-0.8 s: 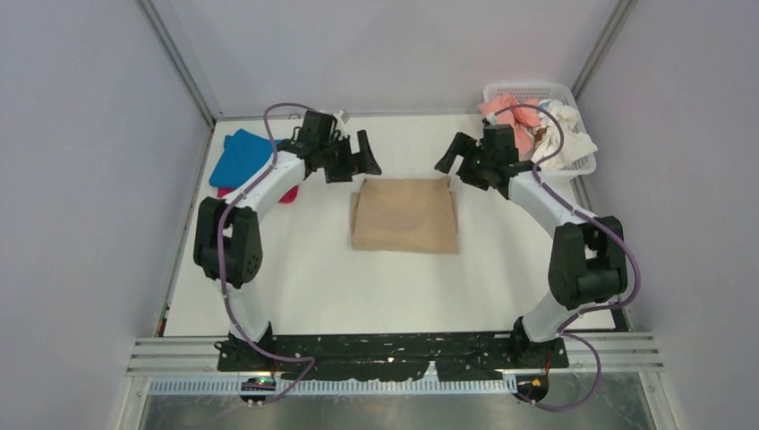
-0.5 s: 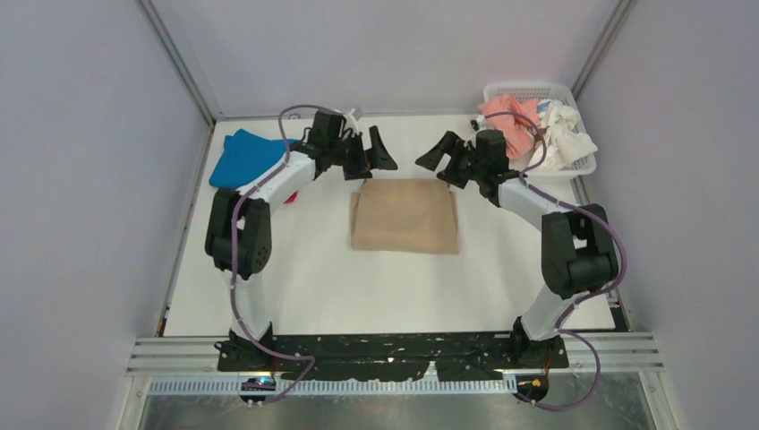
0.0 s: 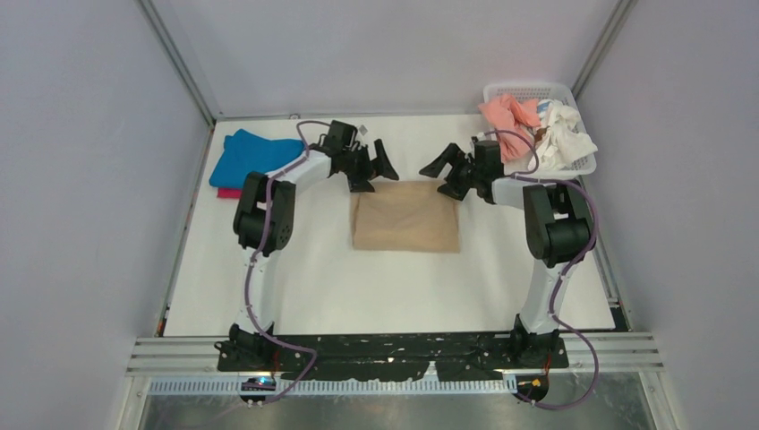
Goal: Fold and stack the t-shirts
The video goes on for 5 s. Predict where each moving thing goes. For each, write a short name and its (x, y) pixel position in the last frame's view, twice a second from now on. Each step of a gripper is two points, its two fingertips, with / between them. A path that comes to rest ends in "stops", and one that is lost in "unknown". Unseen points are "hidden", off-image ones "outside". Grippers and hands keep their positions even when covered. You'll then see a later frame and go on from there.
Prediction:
folded tan t-shirt: (406, 215) (406, 215) (407, 216) (406, 217) (406, 217) (406, 217) (406, 217) (389, 210) (344, 180) (296, 141) (281, 120)
robot's left gripper: (374, 189)/(397, 177) (369, 181)/(394, 171) (374, 226)/(398, 218) (366, 235)/(391, 228) (326, 203)/(357, 195) (347, 215)/(377, 209) (359, 223)/(370, 222) (351, 198)/(353, 199) (308, 150)/(309, 150) (279, 110)/(280, 111) (264, 86)/(265, 87)
robot's right gripper: (421, 172)/(438, 188) (426, 168)/(444, 184) (421, 214)/(440, 228) (436, 220)/(457, 233) (474, 204)/(501, 216) (475, 213)/(503, 227) (476, 217)/(504, 230) (476, 217)/(504, 230) (478, 217)/(506, 231) (478, 220)/(506, 234) (479, 224)/(508, 238)

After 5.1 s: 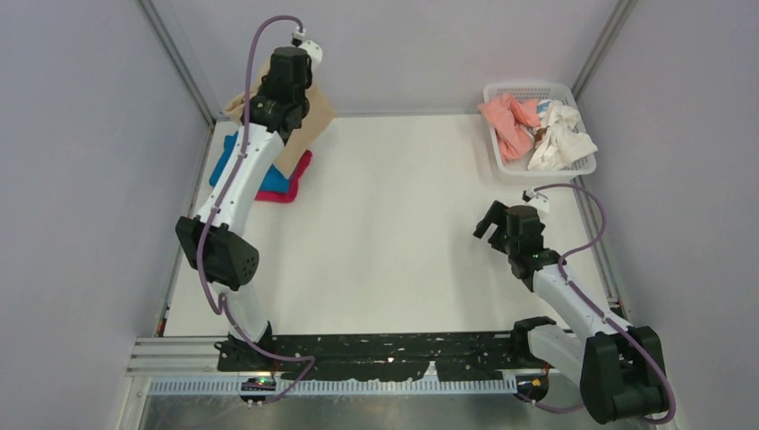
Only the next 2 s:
folded tan t-shirt: (280, 118) (268, 140) (264, 153) stops
robot's left gripper: (264, 88)/(265, 89) (246, 108)/(247, 108) (236, 124)/(237, 124) (227, 128)/(232, 130) (214, 117)/(253, 117)

